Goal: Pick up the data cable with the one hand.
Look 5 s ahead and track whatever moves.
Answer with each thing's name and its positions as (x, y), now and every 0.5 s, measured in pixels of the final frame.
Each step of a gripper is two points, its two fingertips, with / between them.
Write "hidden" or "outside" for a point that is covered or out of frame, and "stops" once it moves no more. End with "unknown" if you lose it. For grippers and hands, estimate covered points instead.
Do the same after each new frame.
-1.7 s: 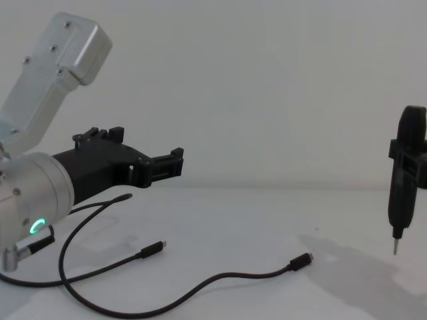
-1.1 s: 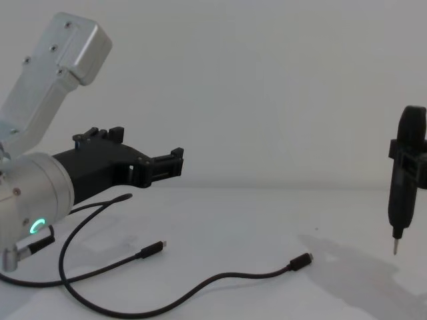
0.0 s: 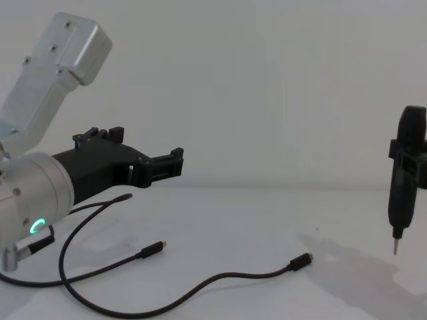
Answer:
black voltage tester pen: (406, 173) (406, 173) (406, 173) (406, 173) (406, 173) (399, 164) (389, 148) (370, 121) (354, 120) (342, 125) (335, 135)
left gripper: (118, 135)/(178, 159) (118, 135)/(178, 159) (118, 135)/(178, 159) (118, 135)/(178, 159) (118, 135)/(178, 159) (127, 134)/(186, 158) (144, 137)/(201, 161) (181, 152)/(234, 178) (195, 163)/(244, 191) (203, 172)/(248, 201) (210, 197)/(251, 229)
right gripper: (394, 149)/(415, 147) (394, 149)/(415, 147) (394, 149)/(415, 147) (394, 149)/(415, 147) (394, 149)/(415, 147) (388, 141)/(409, 138) (378, 125)/(399, 124) (361, 99)/(381, 98) (347, 98)/(367, 97) (334, 103)/(354, 102) (327, 113)/(346, 112)

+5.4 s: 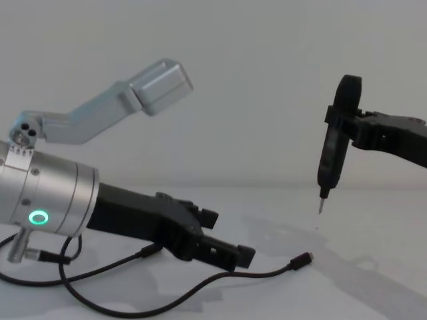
black voltage tester pen: (338, 137) (341, 138) (339, 150) (335, 170) (330, 184) (328, 170) (326, 169) (323, 171) (321, 178) (319, 181) (318, 182)
left gripper: (211, 219)/(248, 257) (207, 242)/(242, 286) (208, 257)/(235, 294) (212, 267)/(227, 288) (216, 275)/(220, 283) stops
right gripper: (330, 115)/(349, 114) (334, 115)/(353, 114) (332, 127)/(351, 126) (327, 148)/(346, 146) (322, 161)/(340, 159) (320, 147)/(338, 146) (318, 147)/(336, 145) (315, 149)/(334, 147) (313, 155)/(331, 153) (310, 159)/(329, 157) (309, 159)/(328, 158)

